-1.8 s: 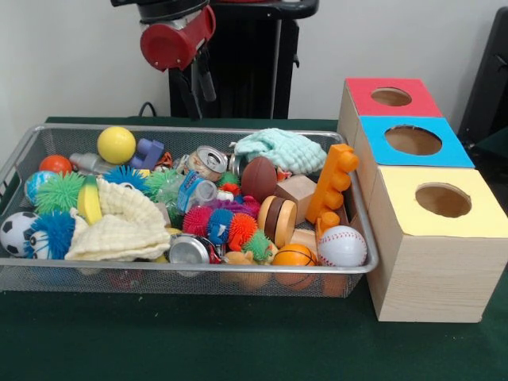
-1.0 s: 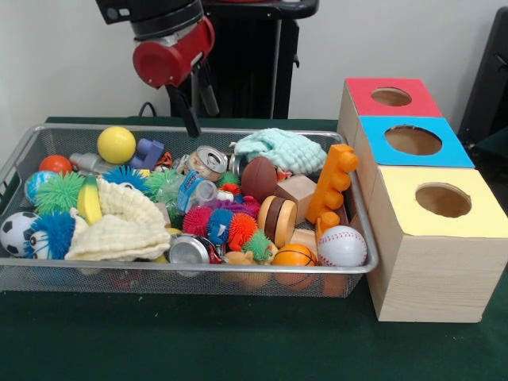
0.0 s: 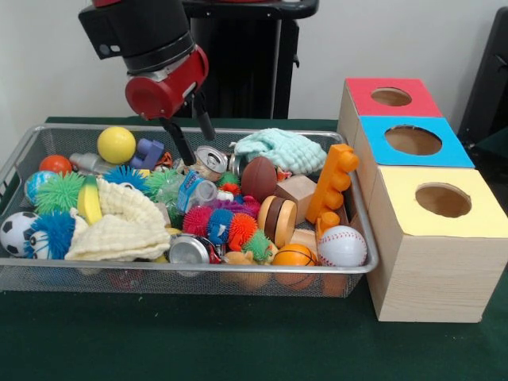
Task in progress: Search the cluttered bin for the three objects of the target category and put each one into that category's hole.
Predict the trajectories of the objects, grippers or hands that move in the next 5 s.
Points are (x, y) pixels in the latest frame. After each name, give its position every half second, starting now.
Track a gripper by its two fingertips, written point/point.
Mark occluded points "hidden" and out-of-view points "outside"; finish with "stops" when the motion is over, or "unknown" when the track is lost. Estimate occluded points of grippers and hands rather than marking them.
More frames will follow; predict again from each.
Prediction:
clear plastic bottle: (187, 191) (187, 191) (187, 191) (190, 191) (193, 188) (193, 189) (198, 193) (209, 177) (250, 129) (348, 102) (419, 107)
gripper: (210, 143)/(197, 161) (181, 155)/(166, 173) (166, 170)/(151, 188) (186, 185)/(173, 205) (194, 183)/(183, 203) (192, 180)/(181, 201) (193, 193)/(193, 193) (201, 183)/(201, 183) (234, 128)/(234, 128) (322, 87)/(322, 87) (409, 105)/(409, 106)

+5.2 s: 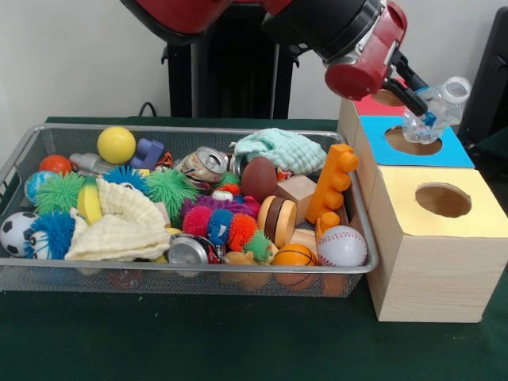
clear plastic bottle: (434, 110) (438, 105) (442, 102) (439, 106) (434, 109) (421, 114) (415, 116) (418, 115) (428, 108) (436, 102) (440, 104)
gripper: (426, 106)/(426, 107) (431, 101)/(431, 101) (434, 99)/(434, 99) (432, 101)/(432, 102) (429, 105)/(429, 106) (416, 110)/(416, 110) (409, 112)/(409, 112) (415, 110)/(415, 111) (424, 103)/(424, 104) (434, 93)/(435, 94) (437, 94)/(437, 94)

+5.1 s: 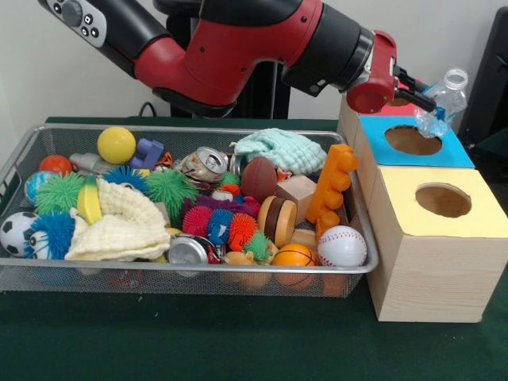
clear plastic bottle: (441, 105) (434, 120) (426, 126) (420, 126) hidden hidden hidden hidden hidden hidden hidden
gripper: (436, 100)/(436, 100) (428, 120)/(428, 121) (414, 122)/(414, 143) (402, 122)/(403, 142) (396, 123)/(396, 143) (365, 135)/(365, 156) (315, 161)/(315, 183) (264, 181)/(259, 204) (234, 178)/(226, 201) (244, 172)/(236, 194) (259, 160)/(252, 183)

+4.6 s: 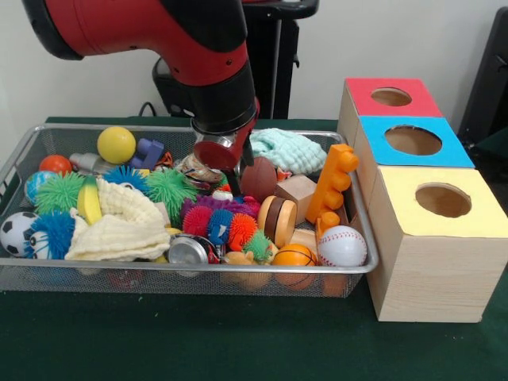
gripper: (249, 169)/(241, 192) (262, 152)/(255, 174) (285, 122)/(278, 144) (305, 106)/(299, 128) (303, 106)/(297, 128) (298, 126)/(292, 147) (290, 152)/(282, 171) (291, 152)/(284, 171) (288, 154)/(285, 162) (286, 161)/(286, 161) (285, 164)/(285, 164)

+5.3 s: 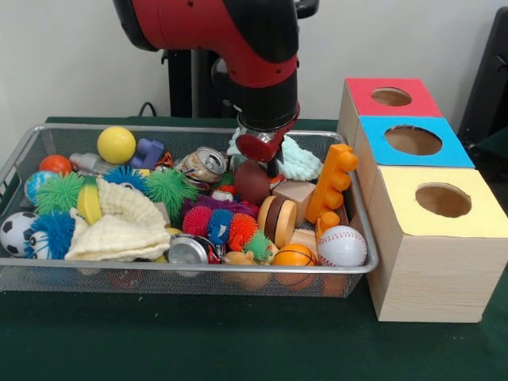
mint green cloth: (275, 155) (255, 174) (229, 197) (204, 209) (179, 224) (161, 211) (141, 191) (138, 183) (160, 175) (183, 171) (214, 163)
polka-dot wrapper: (277, 180) hidden hidden hidden hidden hidden (163, 222) (161, 213) (174, 198) (186, 184) (216, 171)
brown toy football: (252, 183) (230, 193) hidden (261, 180) (263, 187) (261, 189) (261, 189) (261, 189) (261, 189) (261, 189) hidden
multicoloured spiky caterpillar toy: (228, 230) (225, 232) (216, 239) (203, 246) (194, 249) stops
crushed black and red can: (194, 252) (190, 252) (181, 253) (170, 262) (170, 274) stops
gripper: (278, 171)/(278, 171) (241, 195)/(241, 195) (207, 225)/(207, 225) (186, 243)/(186, 243) (160, 260)/(160, 260) (141, 243)/(141, 243) (128, 212)/(128, 212) (137, 190)/(137, 190) (165, 165)/(165, 165) (189, 142)/(189, 142) (219, 126)/(219, 126)

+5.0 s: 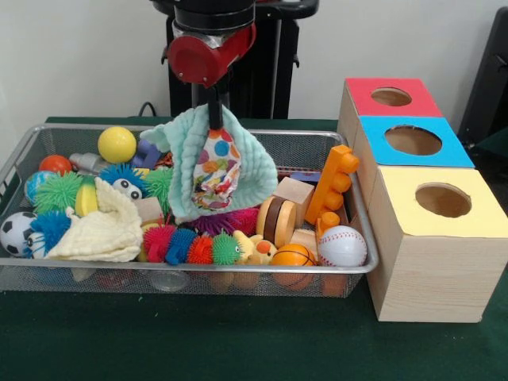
mint green cloth: (214, 163) (229, 160) (244, 161) (261, 168) (268, 185) stops
polka-dot wrapper: (216, 171) (230, 167) (247, 166) (264, 175) (267, 200) (261, 210) (251, 216) stops
gripper: (218, 126)/(218, 126) (234, 122)/(234, 122) (249, 120)/(249, 120) (268, 131)/(268, 131) (272, 165)/(272, 165) (279, 159)/(268, 175) (277, 121)/(265, 138) (268, 87)/(255, 107) (207, 126)/(189, 144) (144, 161)/(120, 179) (120, 194)/(93, 212)

